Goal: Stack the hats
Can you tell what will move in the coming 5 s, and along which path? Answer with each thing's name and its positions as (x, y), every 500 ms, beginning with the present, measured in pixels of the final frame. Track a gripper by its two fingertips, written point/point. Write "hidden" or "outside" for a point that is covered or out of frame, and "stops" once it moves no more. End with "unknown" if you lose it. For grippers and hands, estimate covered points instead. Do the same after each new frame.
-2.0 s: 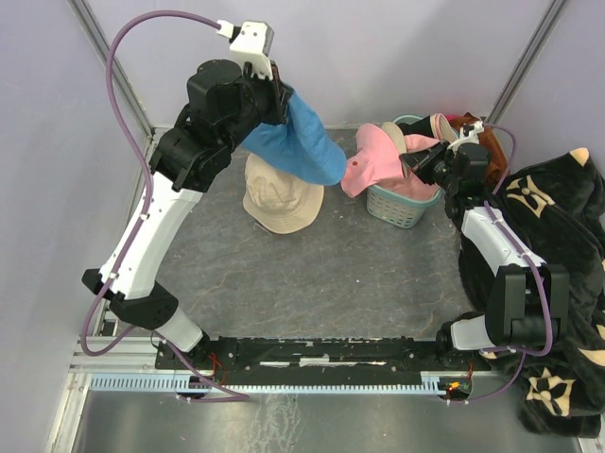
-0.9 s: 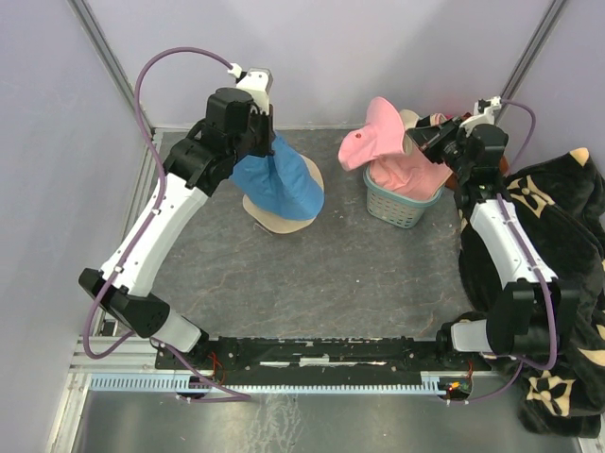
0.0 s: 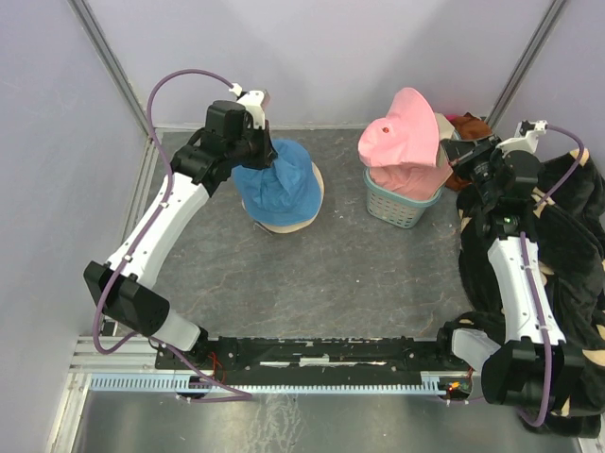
pink bucket hat with emblem: (405, 131) (409, 141) (412, 152) stops
robot's left gripper: (276, 155)/(276, 155) (276, 152)/(285, 153) (279, 152)/(291, 154) (273, 149)/(293, 152) (271, 146)/(292, 149) (243, 128)/(269, 129) (191, 142)/(215, 130) (219, 169)/(228, 156) (230, 170)/(233, 158) (235, 170)/(236, 160) (239, 169)/(239, 166)
robot's right gripper: (446, 140)/(446, 140) (452, 159)/(452, 159) (452, 176)/(452, 176) (454, 183)/(455, 183) (457, 177)/(464, 187) (477, 146)/(486, 158) (399, 97)/(413, 103) (333, 138)/(347, 140) (317, 154)/(330, 156) (310, 157)/(324, 160) (304, 156)/(318, 159)

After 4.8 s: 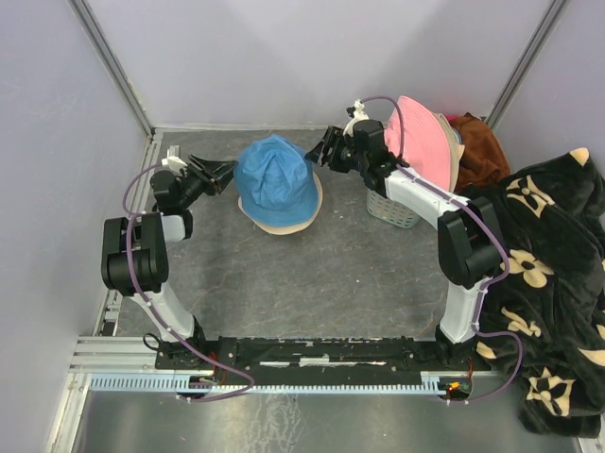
blue bucket hat: (277, 182) (276, 184) (272, 188) (266, 192) (258, 195) stops
beige bucket hat: (281, 193) (277, 195) (273, 198) (267, 201) (260, 205) stops
robot's left gripper: (237, 170)/(237, 163) (241, 171)/(241, 171) (237, 186)/(237, 186) (227, 192)/(227, 192) (206, 194)/(208, 187) (215, 201)/(217, 190) (218, 208)/(220, 196) (219, 203)/(217, 193) (224, 204)/(222, 197) (225, 205)/(225, 205) (223, 207)/(223, 207)
robot's right gripper: (307, 156)/(321, 160) (301, 159)/(315, 162) (296, 161)/(311, 164) (283, 167)/(299, 168) (280, 171)/(296, 172) (281, 171)/(296, 173) (281, 171)/(297, 173) (281, 172)/(296, 174) stops

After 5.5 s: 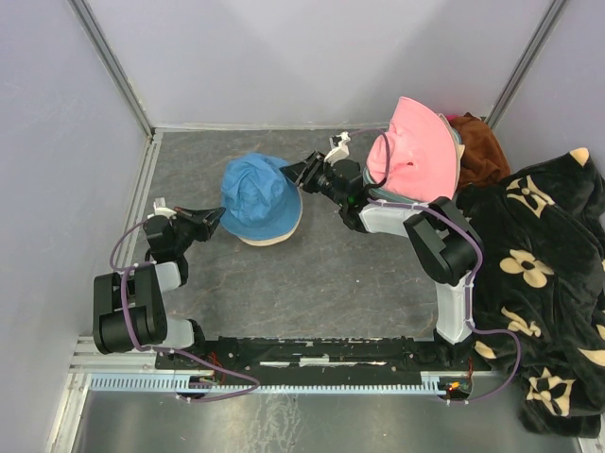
robot's left gripper: (224, 209)/(224, 209) (222, 208)/(222, 208) (224, 209)/(224, 209) (226, 211)/(226, 211) (225, 222)/(227, 215) (216, 217)/(220, 207) (207, 200)/(212, 190) (233, 135)/(243, 129) (340, 146)/(355, 148) (362, 160)/(376, 162) (368, 161)/(377, 163)
robot's right gripper: (281, 171)/(287, 174) (286, 173)/(286, 173) (285, 177)/(285, 177) (285, 180)/(285, 180) (288, 183)/(297, 185) (296, 187)/(312, 188) (298, 162)/(320, 162) (341, 127)/(369, 128) (418, 135)/(450, 145) (430, 150)/(461, 162) (429, 154)/(459, 166)

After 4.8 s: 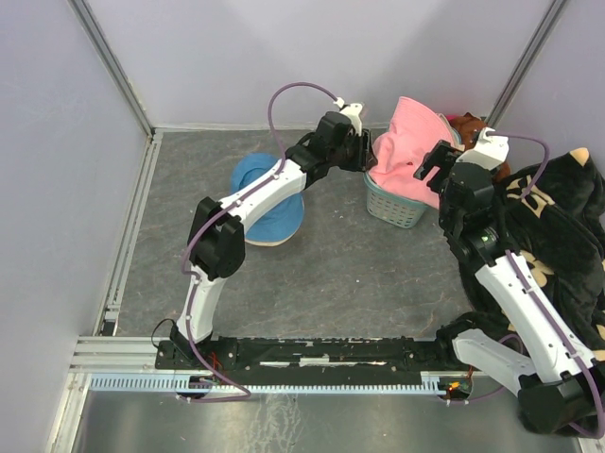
pink bucket hat with emblem: (410, 153) (410, 153) (417, 144) (390, 131) (321, 126) (288, 150) (283, 159) (274, 159) (263, 168) (258, 172) (256, 172)
robot's left gripper: (365, 161)/(377, 163) (375, 162)/(375, 162) (383, 145)/(383, 145) (385, 111)/(385, 111) (314, 90)/(314, 90) (276, 128)/(276, 128) (266, 139)/(266, 139) (252, 125)/(252, 125) (245, 131)/(245, 131) (230, 133)/(230, 133) (234, 135)/(234, 135)
robot's right gripper: (429, 154)/(459, 166) (430, 154)/(461, 166) (432, 154)/(462, 166) (436, 153)/(466, 165) (425, 146)/(455, 156) (396, 149)/(425, 156) (383, 153)/(412, 158) (369, 154)/(398, 158) (349, 155)/(375, 158) (320, 158)/(341, 164) (295, 158)/(307, 168)

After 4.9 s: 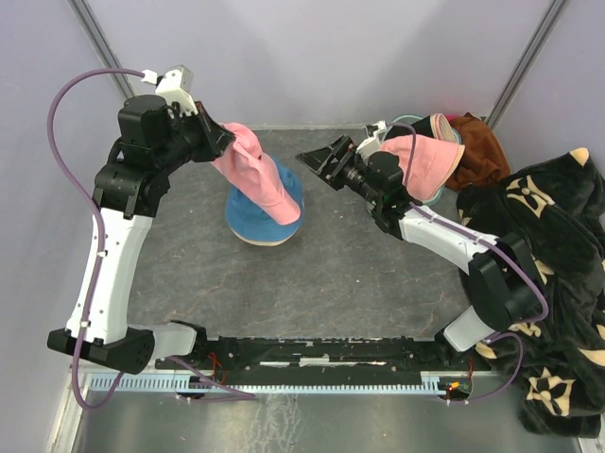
pink bucket hat with emblem: (256, 173) (258, 169) (258, 164) (257, 162) (237, 162) (229, 178) (235, 182) (243, 179) (250, 174) (256, 166) (258, 167)
robot's left gripper: (233, 135)/(233, 135) (233, 132)/(233, 132) (235, 130)/(235, 130) (228, 134)/(228, 134) (198, 124)/(198, 124) (193, 143)/(193, 143) (203, 158)/(203, 158) (207, 149)/(216, 147) (200, 141)/(220, 135) (193, 162)/(214, 152) (202, 204)/(217, 190)
robot's right gripper: (297, 157)/(310, 167) (288, 166)/(295, 178) (282, 165)/(282, 180) (281, 164)/(281, 170) (259, 166)/(259, 166) (243, 191)/(243, 192) (260, 189)/(260, 189) (273, 177)/(274, 177) (287, 162)/(288, 163) (293, 161)/(295, 161) (295, 165)/(297, 165)

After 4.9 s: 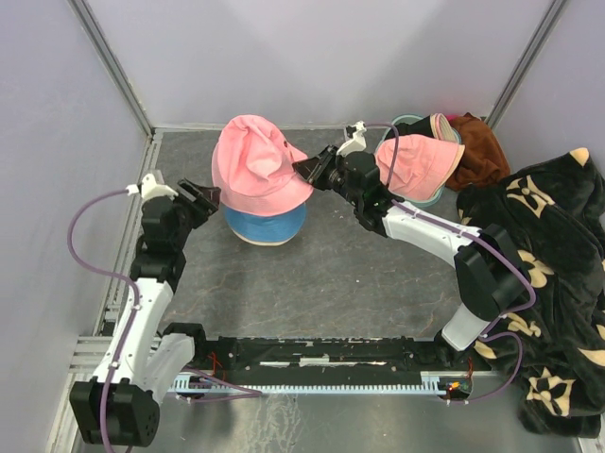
pink bucket hat with emblem: (258, 167) (258, 168) (258, 169) (258, 170) (258, 171) (257, 173) (257, 175) (259, 180) (261, 185) stops
robot's left gripper: (200, 201)/(216, 188) (214, 204)/(219, 193) (213, 190)/(214, 185) (211, 200)/(213, 191) (216, 204)/(219, 194) (217, 193)/(217, 189) (213, 195)/(213, 195) (212, 203)/(212, 203) (216, 211)/(216, 211) stops
robot's right gripper: (295, 164)/(297, 165) (294, 165)/(295, 166) (292, 167)/(294, 168) (291, 168)/(293, 169) (289, 170)/(291, 171) (287, 174)/(290, 175) (291, 177)/(295, 179) (292, 177)/(301, 181) (298, 175)/(309, 180) (310, 157)/(316, 161) (308, 150)/(317, 156)

